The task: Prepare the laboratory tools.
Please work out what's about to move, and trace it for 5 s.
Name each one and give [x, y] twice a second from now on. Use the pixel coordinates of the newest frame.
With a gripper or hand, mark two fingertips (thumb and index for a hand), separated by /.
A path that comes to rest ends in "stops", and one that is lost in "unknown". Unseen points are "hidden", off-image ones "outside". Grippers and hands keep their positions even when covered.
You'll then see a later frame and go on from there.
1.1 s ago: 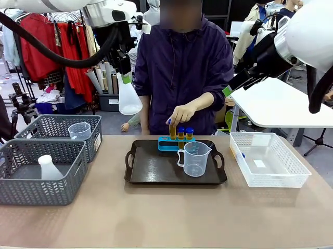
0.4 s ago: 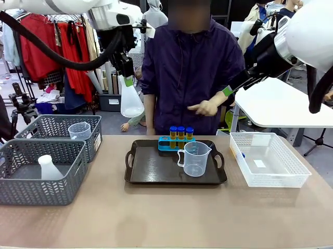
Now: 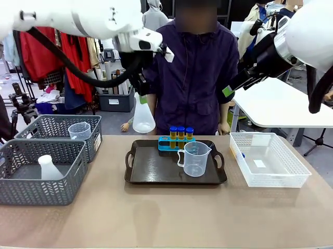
translucent white conical flask: [143, 115] [146, 134] [148, 147] [152, 157] [153, 160] stops
blue-capped test tube with amber liquid: [238, 153] [238, 153] [239, 153] [240, 152] [239, 145] [223, 114] [207, 83] [191, 54] [185, 33] [182, 11] [179, 5]
hand on the right: [219, 132]/[221, 136] [220, 118]/[225, 124] [227, 121]/[233, 128] [235, 139]/[244, 148] [235, 141]/[245, 150] [219, 110]/[227, 113] [202, 80]/[210, 76] [185, 50]/[193, 44] [188, 19]/[185, 28] [189, 3]/[184, 6] outside
hand on the left: [155, 136]/[151, 142] [155, 136]/[152, 141] outside outside outside outside outside outside [150, 137]/[146, 143] stops
robot's left gripper: [145, 103]/[141, 97] [147, 124]/[144, 118] [152, 138]/[149, 132] [154, 148]/[152, 142] [154, 148]/[152, 143] [155, 145]/[151, 134] [157, 139]/[152, 126] [157, 136]/[152, 123] [157, 137]/[152, 124] [154, 118]/[150, 105] [138, 89]/[136, 77]

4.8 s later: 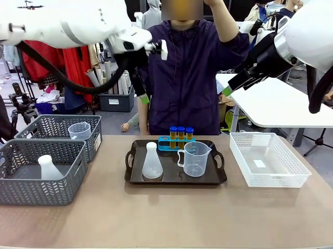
blue-capped test tube with amber liquid: [181, 4] [177, 5] [174, 17] [169, 71] [163, 125] [164, 134] [164, 137] stops
hand on the right: outside outside [180, 4]/[172, 8] [173, 61]/[166, 62] [166, 119]/[161, 117] [169, 125]/[163, 125] [199, 127]/[203, 131] [215, 132]/[220, 136] [214, 135]/[218, 139] outside outside
hand on the left: [148, 138]/[145, 143] [147, 139]/[144, 144] [147, 139]/[144, 144] [148, 136]/[145, 142] [149, 134]/[146, 140] [152, 132]/[149, 136] [155, 133]/[152, 137] [155, 135]/[152, 139] [155, 132]/[152, 136] outside outside
robot's left gripper: [146, 101]/[144, 89] [126, 77]/[125, 65] [115, 80]/[113, 69] [109, 88]/[105, 77] [111, 91]/[107, 79] stops

